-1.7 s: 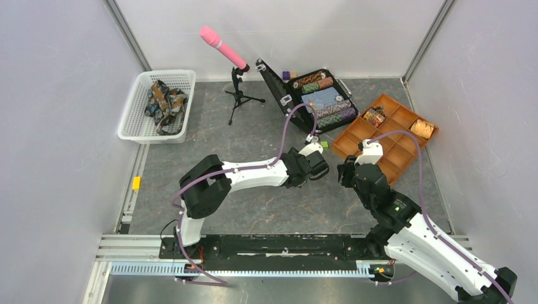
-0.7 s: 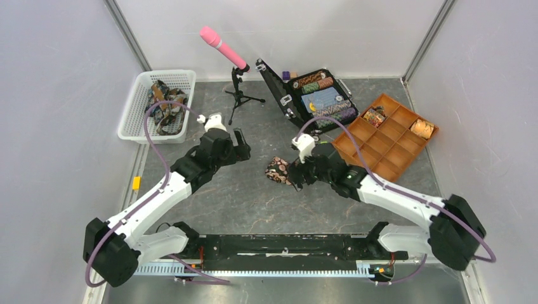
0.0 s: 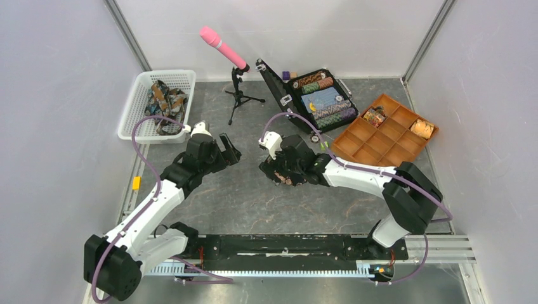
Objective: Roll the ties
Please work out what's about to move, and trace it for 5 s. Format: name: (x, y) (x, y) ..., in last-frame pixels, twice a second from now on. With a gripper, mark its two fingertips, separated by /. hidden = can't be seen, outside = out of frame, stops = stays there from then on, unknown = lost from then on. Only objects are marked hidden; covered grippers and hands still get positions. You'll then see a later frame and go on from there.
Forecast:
robot's left gripper: (220, 161)/(239, 154) (220, 163)/(238, 155) (220, 163)/(239, 155) (220, 163)/(239, 155) (220, 163)/(238, 155) (220, 163)/(238, 155) (227, 165)/(245, 157) (235, 162)/(252, 155) (243, 163)/(259, 157) (248, 162)/(263, 157) (251, 164)/(266, 160)
robot's right gripper: (268, 174)/(280, 157) (269, 176)/(282, 158) (271, 178)/(284, 161) (274, 175)/(282, 164) (274, 174)/(281, 164) (272, 177)/(284, 161) (272, 164)/(289, 149) (306, 160)/(324, 156) (292, 174)/(299, 171) (285, 172)/(288, 172) (286, 174)/(289, 174)

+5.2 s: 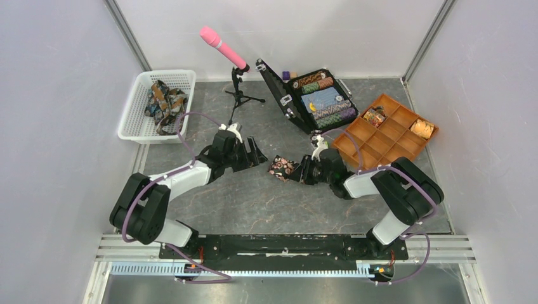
robot's left gripper: (252, 164)/(267, 160) (262, 167)/(276, 165) (260, 167)/(274, 166) (267, 168)/(274, 167) (269, 170)/(275, 170) (272, 173)/(276, 173) (268, 155)/(272, 155) (264, 157)/(270, 157) (262, 151)/(272, 152) (268, 154)/(282, 156) (273, 155)/(285, 159)
robot's right gripper: (289, 176)/(292, 176) (290, 175)/(293, 175) (292, 166)/(297, 165) (294, 166)/(296, 166) (296, 172)/(298, 172) (298, 177)/(300, 177) (300, 174)/(303, 174) (293, 170)/(296, 170) (283, 167)/(285, 167) stops

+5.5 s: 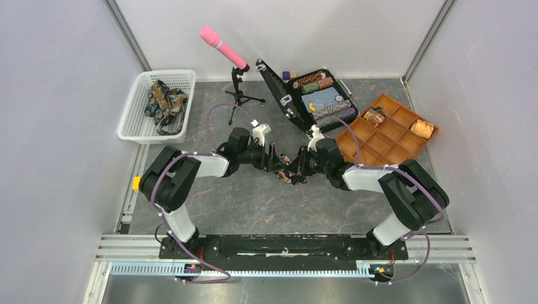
dark floral rolled tie: (290, 170) (289, 170) (287, 170) (285, 170) (283, 170) (281, 170) stops
robot's right gripper: (288, 168)/(290, 168) (291, 168)/(295, 167) (292, 170)/(301, 167) (285, 167)/(298, 152) (282, 174)/(290, 153) (279, 176)/(286, 155) (275, 177)/(281, 156) (275, 176)/(281, 156) (275, 171)/(278, 160) (274, 175)/(281, 155) (280, 158)/(284, 154)

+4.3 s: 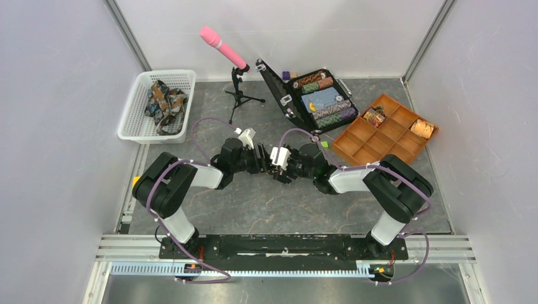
robot's right gripper: (274, 174)/(279, 156) (275, 166)/(283, 151) (285, 158)/(285, 158) (281, 166)/(281, 166) (286, 167)/(286, 167) (287, 167)/(287, 167) (287, 168)/(287, 168) (290, 165)/(290, 165) (341, 144)/(341, 144) (360, 158)/(360, 158) (357, 160)/(357, 160)

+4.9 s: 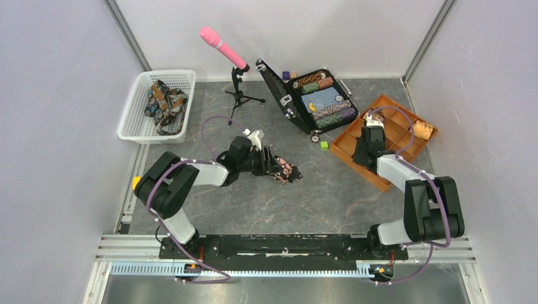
dark floral rolled tie: (285, 170) (279, 170) (272, 171) (268, 172) (267, 171) (266, 170) (264, 168) (262, 162) (272, 153) (280, 147) (280, 147)
wooden compartment tray: (383, 141) (368, 158) (356, 171) (347, 179) (343, 179) (343, 179) (332, 178) (298, 175) stops
multicoloured rolled tie: (374, 118) (358, 133) (347, 145) (334, 152) (329, 153) (329, 153) (322, 152) (302, 149) stops
golden rolled tie: (422, 129) (407, 146) (396, 158) (385, 162) (380, 159) (380, 159) hidden (334, 188) stops
small green cube: (324, 144) (324, 144) (324, 144) (320, 144) (317, 144) (317, 144) (314, 143) hidden hidden (303, 139) (303, 139)
robot's left gripper: (276, 170)/(283, 169) (270, 169)/(278, 169) (262, 171)/(271, 173) (260, 169)/(269, 171) (259, 168)/(268, 170) (258, 168)/(267, 169) (257, 166)/(267, 167) (252, 161)/(262, 163) (256, 146)/(266, 148) (274, 146)/(284, 145) (271, 148)/(281, 145)
robot's right gripper: (358, 159)/(358, 159) (338, 175)/(338, 175) (326, 192)/(326, 192) (319, 207)/(319, 207) (334, 179)/(334, 179) (345, 165)/(345, 165) (326, 166)/(326, 166) (302, 173)/(302, 173) (307, 159)/(307, 159) (329, 157)/(329, 157) (332, 164)/(332, 164)

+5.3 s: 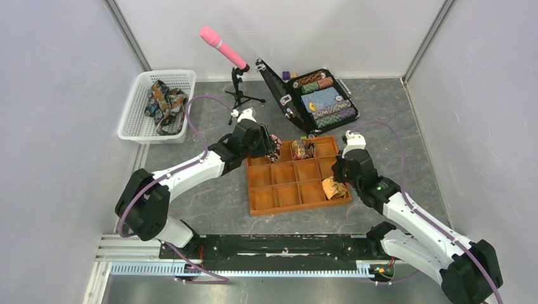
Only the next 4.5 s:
dark floral rolled tie: (272, 148) (267, 151) (263, 153) (259, 155) stops
robot's left gripper: (265, 148)/(275, 145) (257, 151)/(267, 148) (251, 153)/(261, 150) (249, 158)/(261, 154) (247, 157)/(265, 151) (245, 154)/(261, 149) (247, 153)/(258, 150) (251, 152)/(261, 149) (247, 152)/(264, 148) (239, 145)/(261, 141)
robot's right gripper: (333, 167)/(333, 167) (332, 168)/(332, 168) (331, 169)/(331, 169) (332, 169)/(332, 169) (332, 169)/(332, 169) (332, 169)/(332, 169) (332, 169)/(332, 169) (332, 170)/(332, 170) (334, 168)/(334, 168) (328, 162)/(347, 160)

